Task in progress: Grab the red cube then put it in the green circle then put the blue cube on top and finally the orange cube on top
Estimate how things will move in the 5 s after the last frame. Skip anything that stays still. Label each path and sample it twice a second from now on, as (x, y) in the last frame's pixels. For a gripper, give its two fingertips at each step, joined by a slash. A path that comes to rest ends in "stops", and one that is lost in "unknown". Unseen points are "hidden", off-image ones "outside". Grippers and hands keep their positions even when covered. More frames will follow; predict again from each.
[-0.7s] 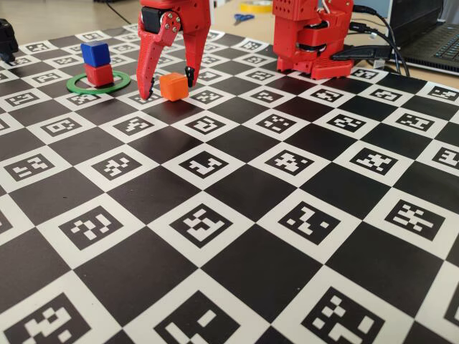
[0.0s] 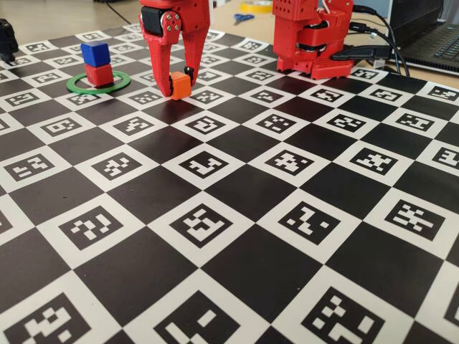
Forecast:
orange cube: (178, 85) (184, 84) (188, 64) (170, 21) (137, 12) (103, 4) (95, 19) (95, 28) (94, 26) (94, 27) (95, 30)
red robot gripper: (167, 96)/(191, 85) (175, 95)/(197, 82) (179, 76)/(199, 61) (160, 32)/(183, 20) (126, 20)/(150, 13) (92, 9)/(116, 6) (85, 27)/(110, 21) (85, 37)/(110, 30) (84, 34)/(109, 28) (84, 35)/(109, 29) (85, 38)/(110, 31)

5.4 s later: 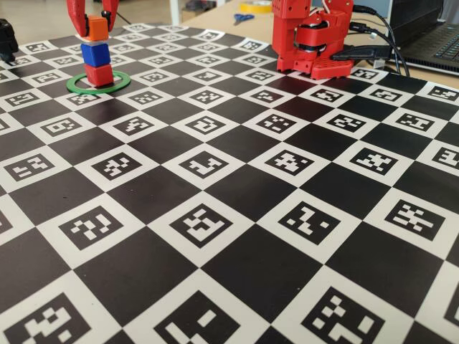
red robot gripper: (82, 36)/(109, 30) (69, 34)/(107, 29) (62, 26)/(112, 25) (67, 16)/(122, 17) (117, 5)/(153, 4) (177, 21)/(183, 20) (209, 48)/(211, 46) (236, 68)/(234, 66) (241, 76)/(238, 75) (247, 84)/(242, 84) (249, 84)/(245, 84)

